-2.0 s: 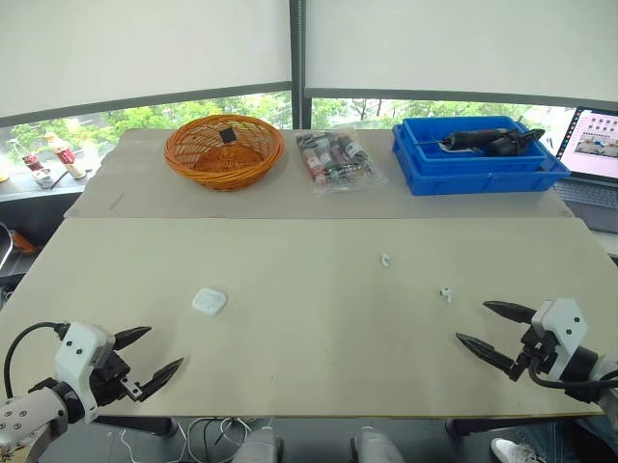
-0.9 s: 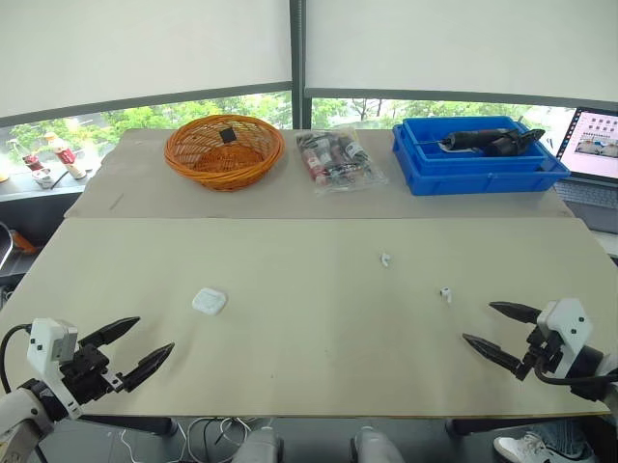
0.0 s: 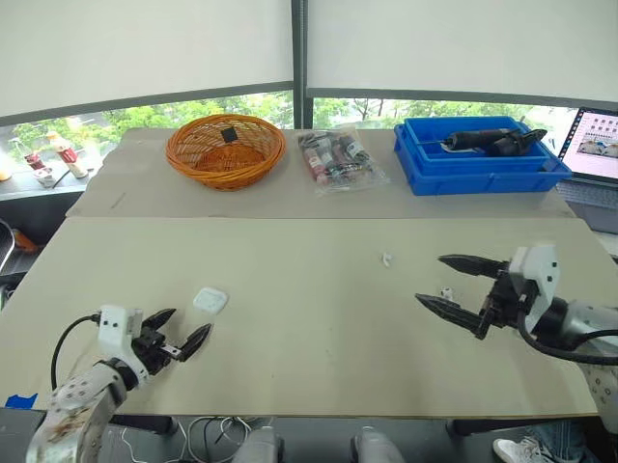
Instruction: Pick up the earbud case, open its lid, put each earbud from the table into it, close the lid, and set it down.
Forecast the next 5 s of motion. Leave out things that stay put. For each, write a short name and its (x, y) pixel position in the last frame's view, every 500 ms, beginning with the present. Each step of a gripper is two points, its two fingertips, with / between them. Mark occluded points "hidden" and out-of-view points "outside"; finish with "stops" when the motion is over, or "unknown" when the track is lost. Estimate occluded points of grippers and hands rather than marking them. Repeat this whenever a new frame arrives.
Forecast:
white earbud case: (210, 301) (211, 301) (215, 299) (234, 300) (306, 294) (333, 288) (339, 286) (341, 286) (351, 313) (350, 320) (345, 324)
left gripper: (177, 309)/(211, 324) (194, 296)/(228, 309) (203, 289)/(234, 303) (225, 291)/(251, 307) (300, 279)/(318, 309) (330, 269)/(341, 309) (338, 266)/(346, 309) (340, 260)/(352, 309) (321, 283)/(336, 325) (334, 299)/(346, 337) (336, 315)/(344, 333)
right gripper: (437, 258)/(414, 294) (389, 276)/(386, 330) (380, 281)/(378, 335) (379, 281)/(376, 334) (367, 277)/(356, 319) (345, 278)/(331, 305) (341, 286)/(330, 302) (341, 287)/(332, 299) (353, 306)/(347, 326) (352, 311)/(348, 332) (351, 311)/(347, 337)

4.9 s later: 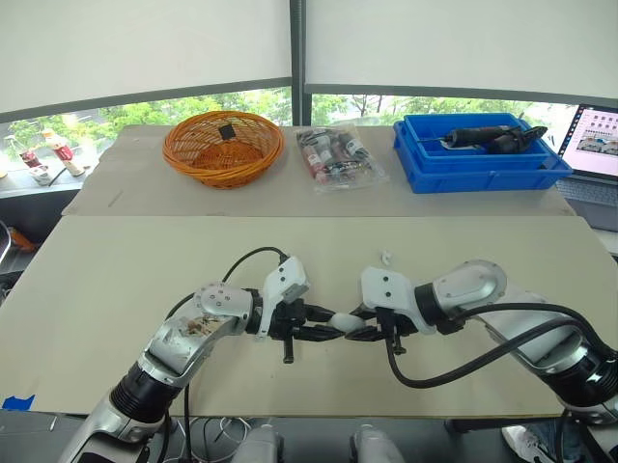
white earbud case: (347, 324) (339, 323) (334, 322) (329, 321) (326, 319) (333, 318) (334, 322) (291, 288) (271, 276) (272, 275) (277, 277)
left gripper: (337, 314)/(345, 334) (331, 315)/(339, 332) (326, 315)/(334, 331) (321, 314)/(329, 330) (319, 313)/(326, 329) (324, 311)/(333, 327) (325, 316)/(334, 334) (282, 291)/(294, 302) (263, 282)/(276, 290) (263, 281)/(277, 289) (269, 282)/(282, 290)
right gripper: (349, 315)/(344, 337) (358, 294)/(360, 337) (359, 289)/(359, 332) (360, 284)/(357, 328) (351, 287)/(349, 332) (335, 286)/(330, 327) (341, 270)/(333, 311) (419, 271)/(396, 302) (522, 328)/(484, 351) (473, 285)/(435, 308) (410, 250)/(380, 265)

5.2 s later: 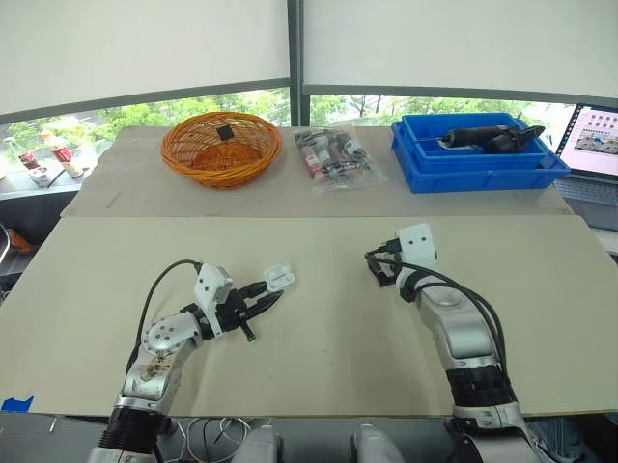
white earbud case: (280, 278) (281, 279) (283, 281) (283, 295) (280, 303) (284, 307) (289, 310) (291, 311) (295, 301) (302, 286) (310, 272)
white earbud: (385, 259) (369, 270) (352, 280) (433, 361) (465, 372) (469, 372) (472, 372) (472, 372) (448, 340) (410, 304) (371, 281)
left gripper: (271, 283)/(284, 291) (273, 284)/(285, 292) (274, 286)/(287, 293) (273, 301)/(287, 310) (270, 308)/(284, 316) (275, 311)/(288, 320) (279, 315)/(293, 324) (281, 315)/(295, 325) (286, 306)/(300, 315) (294, 292)/(307, 300) (302, 278)/(315, 287)
right gripper: (391, 246)/(367, 256) (373, 261)/(356, 269) (354, 276)/(346, 282) (426, 354)/(430, 367) (458, 367)/(463, 380) (462, 363)/(467, 382) (466, 359)/(472, 385) (465, 361)/(470, 384) (444, 334)/(445, 347) (408, 298)/(405, 310) (370, 276)/(365, 284)

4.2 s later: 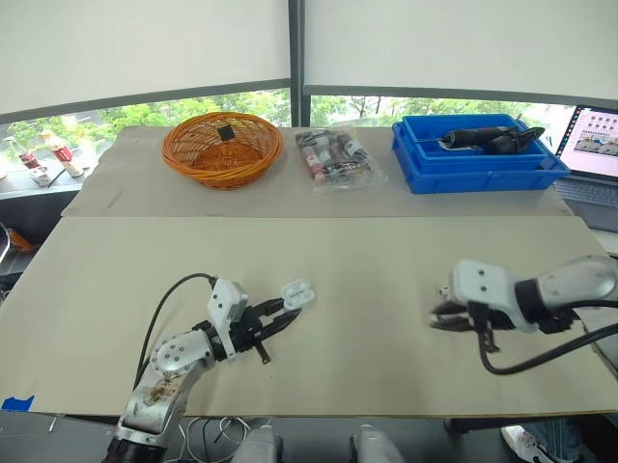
white earbud case: (297, 295) (305, 281) (313, 266) (321, 252) (320, 254) (317, 255) (311, 259) (310, 260) (311, 263) (311, 265) (310, 269)
white earbud: (434, 318) (394, 295) (355, 272) (316, 249) (316, 255) (312, 260) (306, 265) (305, 266) (306, 269) (306, 271) (306, 275)
white earbud: (446, 294) (446, 294) (446, 294) (446, 294) (446, 294) hidden (446, 294) (446, 294) (446, 294) (446, 294) (452, 312)
left gripper: (289, 300)/(302, 309) (297, 286)/(310, 295) (305, 272)/(318, 281) (313, 258)/(325, 267) (313, 260)/(325, 268) (310, 261)/(323, 268) (302, 266)/(317, 272) (301, 267)/(316, 273) (302, 269)/(317, 276) (302, 271)/(317, 278) (302, 275)/(316, 283)
right gripper: (431, 312)/(430, 325) (393, 289)/(389, 300) (355, 267)/(349, 274) (318, 245)/(308, 249) (347, 246)/(324, 261) (440, 270)/(403, 294) (527, 325)/(483, 345) (516, 321)/(474, 341) (475, 294)/(435, 308) (456, 289)/(426, 293) (453, 306)/(436, 309)

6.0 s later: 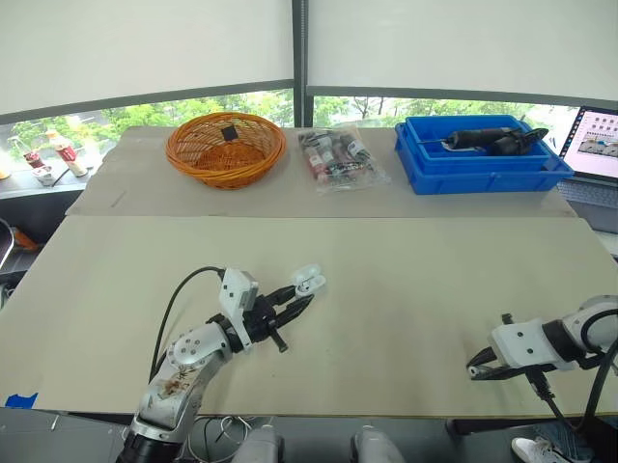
white earbud case: (309, 281) (307, 282) (308, 281) (311, 282) (313, 284) (313, 284) (316, 276) (323, 266) (331, 261) (329, 260) (334, 265)
white earbud: (304, 287) (303, 288) (303, 287) (307, 288) (308, 289) (309, 289) (312, 281) (319, 270) (326, 265) (324, 263) (328, 269)
white earbud: (473, 371) (479, 372) (484, 372) (487, 371) (487, 371) (484, 372) (430, 320) (364, 257) (337, 237) (338, 249) (342, 260)
left gripper: (300, 287)/(314, 295) (299, 288)/(313, 296) (299, 287)/(313, 295) (303, 288)/(317, 297) (305, 289)/(319, 297) (305, 289)/(319, 298) (308, 282)/(322, 290) (314, 271)/(329, 279) (323, 265)/(339, 274) (321, 264)/(337, 273) (326, 270)/(340, 281)
right gripper: (466, 366)/(470, 379) (472, 367)/(477, 380) (467, 356)/(479, 383) (472, 350)/(486, 380) (477, 355)/(490, 381) (478, 364)/(486, 381) (428, 314)/(427, 327) (365, 251)/(356, 263) (340, 232)/(328, 241) (342, 243)/(332, 253) (352, 246)/(340, 262)

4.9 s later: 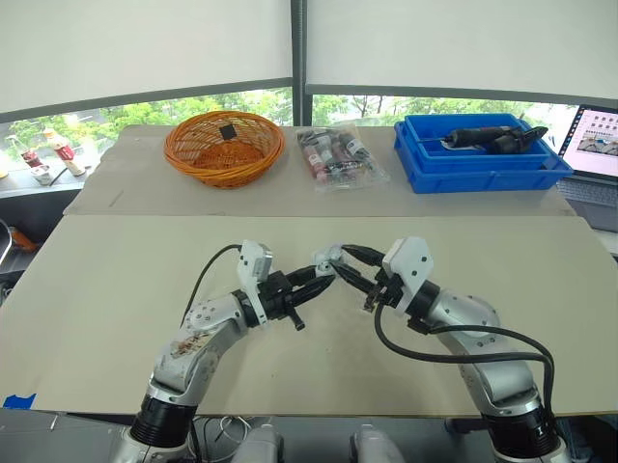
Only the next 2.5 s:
white earbud case: (328, 260) (355, 283) (364, 295) (360, 300) (356, 305) (352, 310)
white earbud: (323, 264) (348, 286) hidden hidden hidden hidden
white earbud: (336, 255) (364, 283) hidden hidden hidden hidden
left gripper: (321, 266)/(335, 276) (345, 285)/(358, 299) (346, 291)/(357, 310) (330, 288)/(340, 313) (315, 285)/(323, 316) (299, 283)/(306, 319)
right gripper: (341, 247)/(329, 261) (395, 243)/(381, 263) (416, 250)/(403, 272) (415, 264)/(405, 286) (414, 279)/(407, 300) (414, 293)/(409, 315)

